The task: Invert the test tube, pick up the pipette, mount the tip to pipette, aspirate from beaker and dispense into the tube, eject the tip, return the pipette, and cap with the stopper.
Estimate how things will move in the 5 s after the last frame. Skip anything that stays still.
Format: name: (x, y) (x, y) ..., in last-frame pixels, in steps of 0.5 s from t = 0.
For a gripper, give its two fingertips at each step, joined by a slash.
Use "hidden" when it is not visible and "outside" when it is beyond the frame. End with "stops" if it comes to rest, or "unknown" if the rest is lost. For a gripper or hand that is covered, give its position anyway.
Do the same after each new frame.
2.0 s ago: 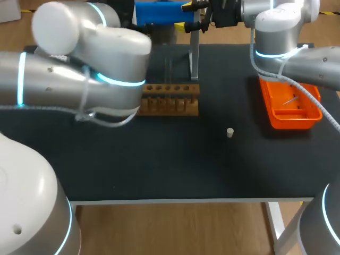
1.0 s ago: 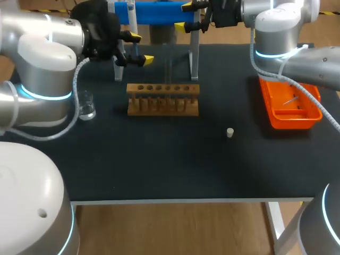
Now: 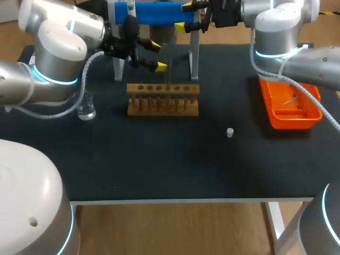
robot's left gripper: (161, 50)/(166, 66) (166, 57)/(172, 73) (168, 59)/(174, 75) (171, 63)/(178, 79) (173, 65)/(179, 82) stops
robot's right gripper: (174, 26)/(179, 10) (174, 26)/(179, 10) (174, 26)/(179, 10) (174, 26)/(179, 10) (174, 26)/(179, 10) (174, 26)/(179, 10) (174, 26)/(179, 10) (174, 26)/(179, 10) (186, 26)/(193, 8) (215, 50)/(224, 31) (238, 74)/(247, 54)

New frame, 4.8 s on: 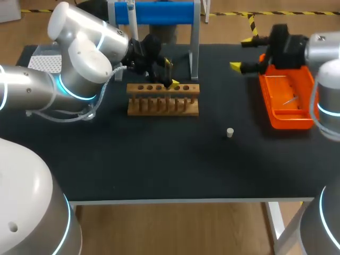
robot's right gripper: (229, 65)/(238, 45) (247, 90)/(255, 70) (250, 113)/(258, 93) (245, 125)/(253, 106) (239, 135)/(247, 115) (236, 141)/(243, 122) (230, 143)/(239, 124) (225, 141)/(234, 123) (223, 141)/(233, 123) (224, 138)/(231, 124) (224, 137)/(230, 125)

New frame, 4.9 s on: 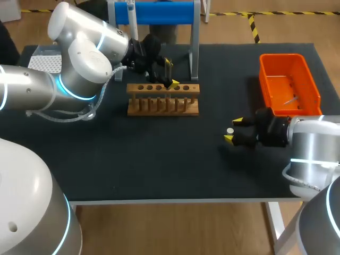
small white stopper: (230, 133) (230, 133) (230, 133) (230, 133) (229, 128) (227, 123) (226, 106) (222, 87) (213, 73) (201, 62) (191, 57)
robot's right gripper: (224, 137)/(231, 124) (224, 135)/(229, 127) (224, 134)/(228, 127) (224, 134)/(227, 129) (225, 133)/(227, 129) (223, 126)/(224, 122) (222, 107)/(223, 103) (219, 88)/(220, 84) (209, 74)/(209, 70) (196, 63)/(196, 59) (187, 59)/(187, 55)

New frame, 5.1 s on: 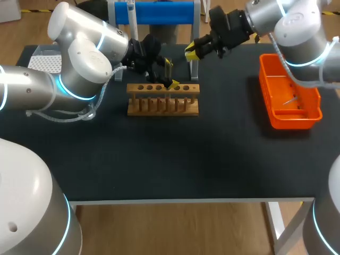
small white stopper: (189, 56) (181, 54) (174, 53) (170, 54) (169, 56) stops
robot's right gripper: (185, 58)/(185, 54) (177, 56)/(176, 52) (170, 55)/(170, 51) (166, 55)/(166, 52) (165, 58)/(165, 55) (165, 58)/(165, 54) (164, 57)/(164, 53) (164, 59)/(164, 55) (164, 57)/(164, 54) (165, 58)/(164, 54) (165, 60)/(164, 57)

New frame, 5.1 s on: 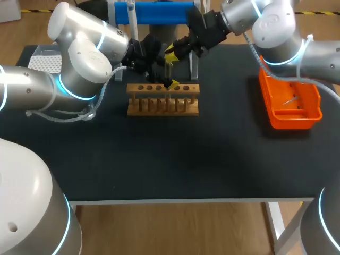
robot's right gripper: (165, 60)/(164, 57) (165, 57)/(165, 54) (164, 58)/(164, 55) (164, 59)/(164, 56) (164, 57)/(164, 54) (164, 57)/(163, 54) (164, 61)/(164, 57) (166, 64)/(166, 60) (171, 65)/(170, 49) (176, 63)/(174, 45) (177, 60)/(174, 44)

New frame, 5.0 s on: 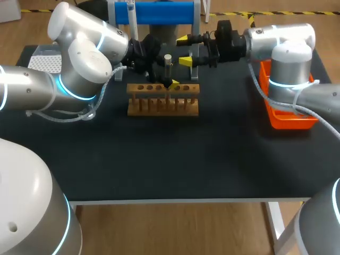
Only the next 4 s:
robot's right gripper: (177, 60)/(174, 44) (172, 54)/(171, 52) (166, 54)/(166, 54) (163, 55)/(163, 55) (162, 56)/(162, 56) (162, 55)/(162, 55) (174, 50)/(172, 41) (197, 60)/(195, 41) (205, 81)/(203, 63)

